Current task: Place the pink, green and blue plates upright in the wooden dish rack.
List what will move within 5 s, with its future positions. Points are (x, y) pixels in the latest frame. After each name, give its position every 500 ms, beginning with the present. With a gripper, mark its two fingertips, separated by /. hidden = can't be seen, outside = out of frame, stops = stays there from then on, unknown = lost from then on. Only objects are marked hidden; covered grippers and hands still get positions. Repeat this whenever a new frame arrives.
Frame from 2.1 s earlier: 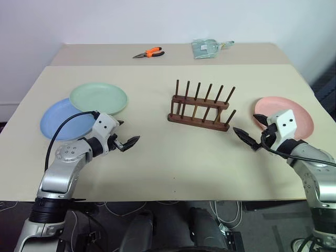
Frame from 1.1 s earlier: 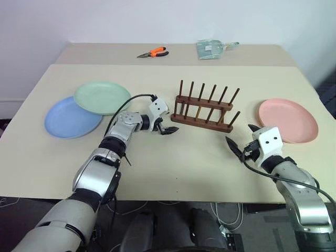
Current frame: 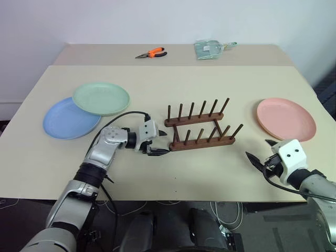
wooden dish rack: (201, 128) (203, 128) (200, 118) (198, 111) stops
pink plate: (287, 120) (287, 120) (287, 120) (287, 120) (284, 91) (256, 69) (236, 73) (233, 83) (229, 92) stops
green plate: (102, 98) (102, 98) (102, 98) (102, 98) (102, 98) (102, 98) (102, 98) (102, 98) (102, 98) (120, 81) (143, 60)
left gripper: (171, 151)/(167, 134) (182, 157)/(181, 155) (185, 142)/(183, 139) (187, 136)/(185, 134) (187, 137)/(186, 135) (183, 136)/(181, 134) (157, 126)/(155, 124) (117, 112)/(114, 108) (77, 97)/(73, 92) (98, 83)/(95, 82) (124, 64)/(122, 65)
right gripper: (245, 152)/(265, 140) (229, 150)/(231, 148) (244, 137)/(248, 133) (264, 129)/(271, 123) (267, 101)/(273, 100) (247, 74)/(253, 74) (218, 77)/(224, 70) (187, 93)/(196, 73) (156, 109)/(169, 76) (154, 113)/(164, 81) (161, 106)/(172, 76)

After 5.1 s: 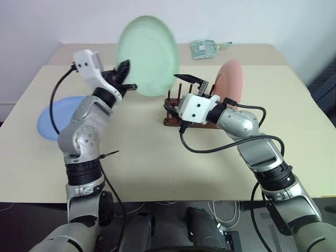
green plate: (148, 56) (175, 58) (191, 61) (206, 64) (204, 80) (202, 90) stops
blue plate: (71, 118) (71, 118) (71, 118) (71, 118) (71, 118) (75, 114) (97, 93) (118, 72) (139, 54) (148, 43) (167, 50)
left gripper: (130, 60)/(128, 61) (152, 82)/(147, 79) (163, 111)/(155, 101) (174, 140)/(163, 123) (172, 136)/(158, 120) (149, 108)/(131, 100) (128, 91)/(116, 87) (106, 73)/(101, 73) (92, 52)/(85, 55) (62, 38)/(44, 44) (119, 99)/(101, 93)
right gripper: (163, 105)/(173, 75) (172, 96)/(179, 75) (186, 84)/(192, 74) (200, 73)/(204, 73) (199, 72)/(214, 65) (197, 66)/(219, 50) (173, 88)/(188, 66) (150, 110)/(157, 81) (140, 109)/(144, 84) (142, 84)/(149, 75) (158, 66)/(168, 66)

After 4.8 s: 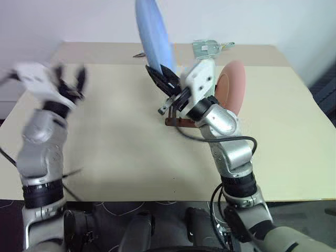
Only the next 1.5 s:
blue plate: (155, 35) (178, 70) (175, 90) (175, 90)
left gripper: (84, 66)/(60, 64) (155, 134)/(142, 124) (158, 137)/(146, 126) (158, 135)/(146, 124)
right gripper: (145, 65)/(160, 65) (170, 66)/(177, 68) (171, 63)/(186, 59) (188, 59)/(215, 35)

